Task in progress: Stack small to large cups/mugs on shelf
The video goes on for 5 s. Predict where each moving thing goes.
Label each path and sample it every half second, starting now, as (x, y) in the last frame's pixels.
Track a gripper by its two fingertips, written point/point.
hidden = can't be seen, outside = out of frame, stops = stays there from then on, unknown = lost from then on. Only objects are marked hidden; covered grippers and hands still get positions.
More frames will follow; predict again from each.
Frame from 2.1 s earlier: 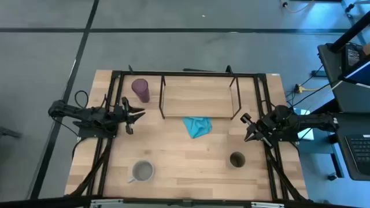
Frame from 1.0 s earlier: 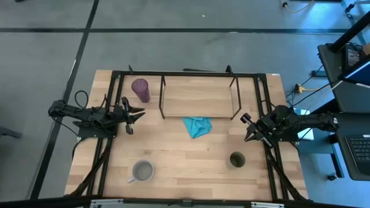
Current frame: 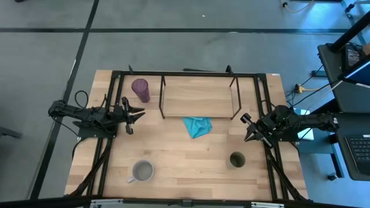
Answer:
robot's left gripper: (145, 110)/(145, 113) (145, 110)/(145, 113) (145, 110)/(145, 113) (145, 110)/(145, 113) (143, 108)/(143, 111) (138, 101)/(138, 102) (127, 89)/(128, 91) (117, 81)/(119, 83) (117, 79)/(120, 81) (114, 76)/(117, 78) (132, 62)/(135, 63)
robot's right gripper: (245, 141)/(245, 141) (251, 127)/(250, 127) (260, 95)/(260, 94) (253, 97)/(253, 96) (237, 82)/(237, 81) (235, 81)/(235, 80) (235, 81)/(236, 80) (233, 72)/(233, 72) (234, 71)/(234, 71) (256, 41)/(256, 41) (250, 47)/(250, 47)

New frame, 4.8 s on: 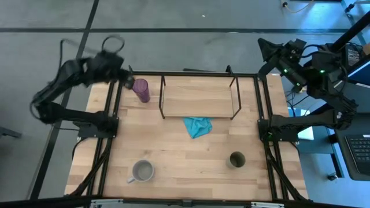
purple plastic cup: (140, 90) (140, 90) (140, 90) (140, 90) (140, 90) (140, 90) (140, 89) (140, 87) (142, 86) (156, 84) (170, 82)
robot's left gripper: (128, 71)/(132, 73) (128, 66)/(131, 67) (129, 78)/(132, 79) (131, 81)/(133, 82) (132, 82)/(135, 83) (134, 82)/(137, 83) (134, 83)/(136, 84) (135, 83)/(135, 83) (133, 75)/(133, 75) (142, 68)/(142, 68) (163, 71)/(163, 71)
robot's right gripper: (257, 40)/(257, 39) (247, 50)/(248, 50) (249, 49)/(249, 49) (247, 50)/(247, 49) (241, 51)/(242, 50) stops

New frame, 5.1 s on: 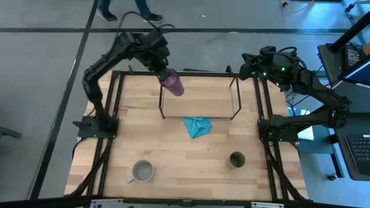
purple plastic cup: (172, 82) (173, 89) (173, 91) stops
robot's left gripper: (165, 73)/(165, 73) (169, 80)/(169, 80) (167, 83)/(167, 83) (169, 84)/(169, 84) (171, 84)/(171, 84) (172, 83)/(172, 84) (171, 82)/(172, 84) (167, 72)/(168, 74) (145, 81)/(146, 83) (149, 88)/(150, 90) (153, 88)/(154, 90)
robot's right gripper: (242, 55)/(243, 54) (242, 57)/(243, 57) (242, 58)/(243, 58) (243, 58)/(243, 58) (243, 58)/(243, 58) (243, 58)/(243, 58) (243, 58)/(243, 58) (243, 58)/(243, 58) (236, 78)/(236, 78) (234, 126)/(234, 126) (235, 141)/(235, 140)

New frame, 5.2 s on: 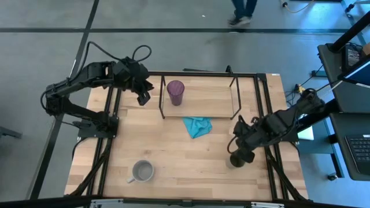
small grey-green cup: (236, 160) (236, 160) (236, 160) (236, 160) (231, 155) (227, 150) (216, 128) (203, 102) (198, 96) stops
robot's right gripper: (244, 144)/(244, 143) (247, 157)/(248, 156) (241, 159)/(246, 156) (241, 158)/(246, 156) (240, 158)/(243, 156) (237, 153)/(238, 153) (222, 121)/(222, 121) (209, 94)/(209, 94) (203, 90)/(203, 89) stops

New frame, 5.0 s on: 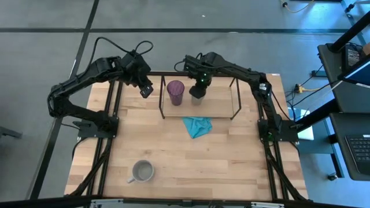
light grey mug: (142, 172) (142, 172) (142, 172) (142, 172) (142, 172) (142, 172) (142, 172) (142, 172) (143, 170) (146, 165) (150, 153)
robot's left gripper: (151, 82)/(152, 84) (151, 82)/(152, 84) (146, 88)/(147, 90) (128, 112)/(129, 114) (130, 144)/(133, 148) (134, 162)/(137, 165) (137, 163)/(139, 166) (139, 160)/(141, 164) (138, 161)/(139, 162) (138, 159)/(139, 160) (143, 149)/(143, 149)
robot's right gripper: (201, 89)/(201, 89) (200, 88)/(202, 85) (199, 74)/(202, 71) (201, 71)/(203, 67) stops

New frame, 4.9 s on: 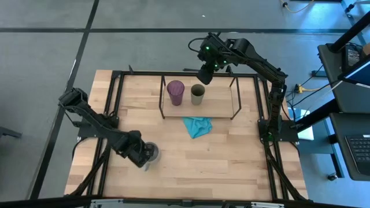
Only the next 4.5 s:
robot's left gripper: (141, 151)/(142, 152) (145, 148)/(148, 148) (141, 148)/(144, 148) (141, 146)/(144, 147) (142, 145)/(145, 146) (144, 145)/(147, 146) stops

